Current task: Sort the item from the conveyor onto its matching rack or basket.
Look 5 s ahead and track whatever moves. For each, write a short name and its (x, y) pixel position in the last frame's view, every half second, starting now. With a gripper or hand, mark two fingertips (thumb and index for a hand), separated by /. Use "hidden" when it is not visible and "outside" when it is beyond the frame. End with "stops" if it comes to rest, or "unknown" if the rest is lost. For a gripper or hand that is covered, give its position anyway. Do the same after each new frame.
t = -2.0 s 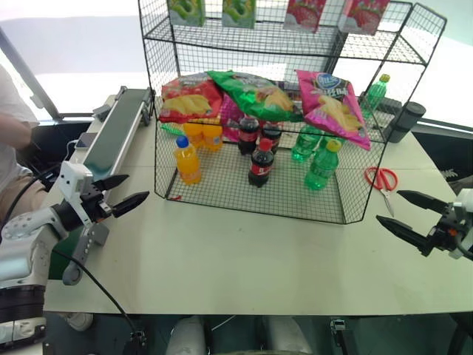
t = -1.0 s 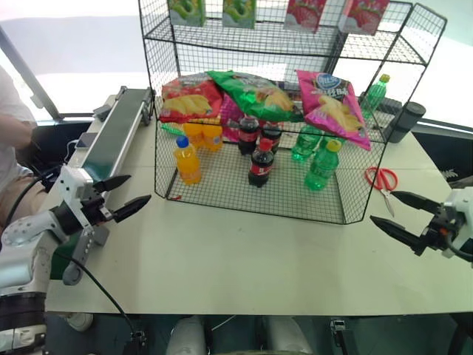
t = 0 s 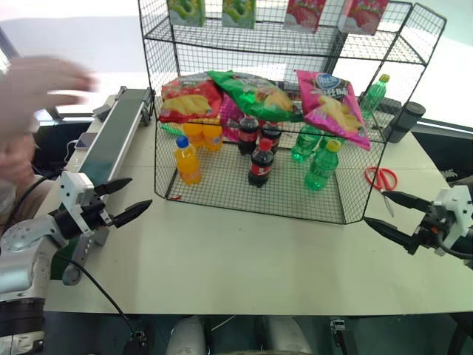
pink chip bag: (333, 107) (334, 105) (335, 102) (118, 63) (77, 77) (116, 97) (123, 105) (116, 118) (105, 137) (97, 157) (86, 180)
left gripper: (133, 179)/(153, 200) (133, 179)/(153, 201) (134, 180)/(154, 202) (137, 180)/(157, 203) (139, 182)/(159, 203) (137, 182)/(158, 202) (133, 184)/(155, 203) (119, 187)/(144, 200) (79, 223)/(101, 226) (50, 242)/(55, 250) (42, 230)/(45, 239)
right gripper: (381, 192)/(363, 217) (379, 192)/(361, 217) (376, 192)/(358, 217) (375, 190)/(358, 216) (369, 191)/(350, 217) (362, 189)/(346, 215) (355, 189)/(340, 216) (332, 187)/(318, 213) (277, 180)/(270, 211) (260, 177)/(256, 215) (250, 179)/(248, 219)
hand on the right: (80, 100)/(94, 87) (239, 94)/(253, 90) (319, 87)/(328, 90) (83, 43)/(102, 24) (53, 55)/(64, 44) (130, 103)/(136, 100) (126, 111)/(131, 102) (46, 106)/(54, 93) outside outside outside
hand on the left: (15, 185)/(22, 197) (20, 187)/(24, 201) (28, 198)/(31, 212) (14, 204)/(22, 217) (0, 209)/(2, 223) (0, 210)/(2, 226) (0, 213)/(3, 228) (4, 207)/(7, 219) (24, 177)/(27, 185) (33, 177)/(40, 184) (33, 177)/(39, 185)

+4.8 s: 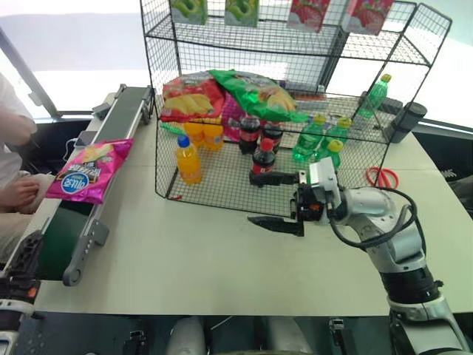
pink chip bag: (90, 171) (79, 193) (68, 216) (89, 208) (155, 218) (217, 224) (231, 217) (258, 210) (333, 151) (369, 117) (363, 125)
left gripper: (38, 230)/(43, 240) (46, 229)/(48, 238) (54, 228)/(53, 237) (75, 216)/(74, 222) (136, 223)/(133, 228) (196, 225)/(192, 229) (208, 218)/(204, 221) (206, 214)/(201, 206) (204, 195)/(210, 206) (204, 182)/(219, 211) (203, 180)/(219, 211)
right gripper: (249, 177)/(247, 218) (251, 181)/(249, 221) (254, 184)/(250, 224) (266, 179)/(259, 216) (276, 178)/(272, 204) (265, 203)/(261, 218) (259, 215)/(256, 225) (274, 220)/(271, 223) (337, 172)/(334, 170) (365, 144)/(363, 139) (357, 149)/(355, 144)

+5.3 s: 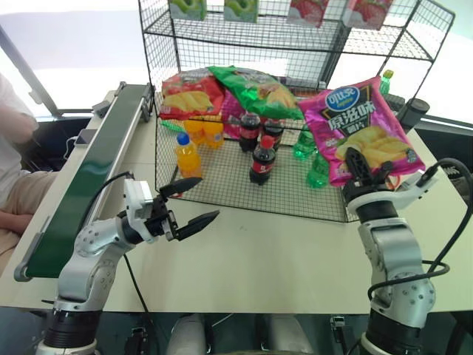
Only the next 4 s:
pink chip bag: (359, 130) (362, 105) (363, 82) (359, 85) (356, 87) (350, 92) (342, 101) (349, 105) (354, 106)
left gripper: (202, 178)/(220, 212) (202, 179)/(220, 212) (202, 180)/(221, 213) (203, 178)/(222, 212) (204, 176)/(223, 211) (204, 177)/(224, 212) (205, 177)/(225, 213) (193, 179)/(214, 211) (154, 186)/(174, 211)
right gripper: (353, 152)/(350, 147) (355, 126)/(353, 121) (356, 103)/(353, 98) (355, 101)/(353, 90) (355, 98)/(354, 83) (346, 109)/(349, 81) (325, 132)/(326, 105) (317, 169)/(314, 165) (333, 196)/(324, 227)

